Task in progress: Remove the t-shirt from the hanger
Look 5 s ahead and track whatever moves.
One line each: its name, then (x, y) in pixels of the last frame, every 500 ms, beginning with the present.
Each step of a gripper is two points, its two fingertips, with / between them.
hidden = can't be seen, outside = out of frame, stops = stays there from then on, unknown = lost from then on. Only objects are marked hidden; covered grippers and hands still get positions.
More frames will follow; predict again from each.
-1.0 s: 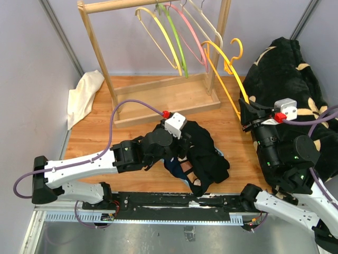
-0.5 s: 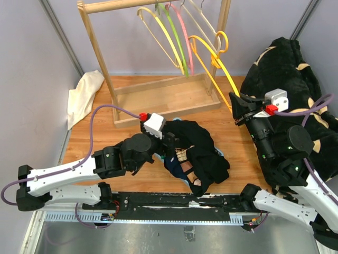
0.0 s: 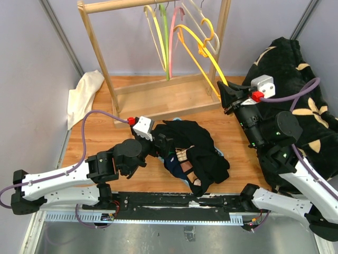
orange plastic hanger: (201, 53) (201, 43) (185, 40) (157, 44) (150, 41) (139, 31) (137, 30) (139, 32) (139, 33) stops
robot's left gripper: (154, 131)/(172, 138) (152, 131)/(170, 138) (151, 132)/(169, 138) (149, 131)/(167, 137) (149, 131)/(167, 137) (145, 130)/(163, 135) (144, 130)/(162, 135) (144, 130)/(162, 135) (147, 130)/(166, 135) (156, 127)/(175, 134) (159, 126)/(179, 134)
robot's right gripper: (219, 80)/(222, 79) (218, 70)/(221, 69) (207, 68)/(210, 66) (178, 68)/(181, 66) (167, 63)/(170, 62) (152, 49)/(154, 48) (150, 42)/(152, 41) (146, 47)/(155, 43) (154, 59)/(175, 49) (200, 81)/(225, 75) (224, 111)/(248, 108)

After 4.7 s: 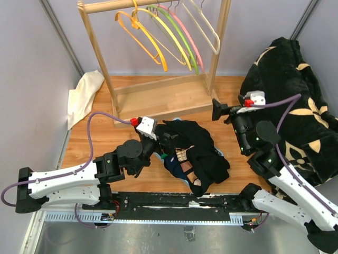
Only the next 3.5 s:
robot's left gripper: (158, 126)/(178, 134) (159, 126)/(179, 134) (158, 126)/(178, 133) (142, 128)/(161, 133) (120, 131)/(139, 132) stops
robot's right gripper: (214, 98)/(238, 94) (226, 115)/(250, 113) (226, 120)/(250, 118) (233, 120)/(257, 119) (236, 120)/(260, 120) stops

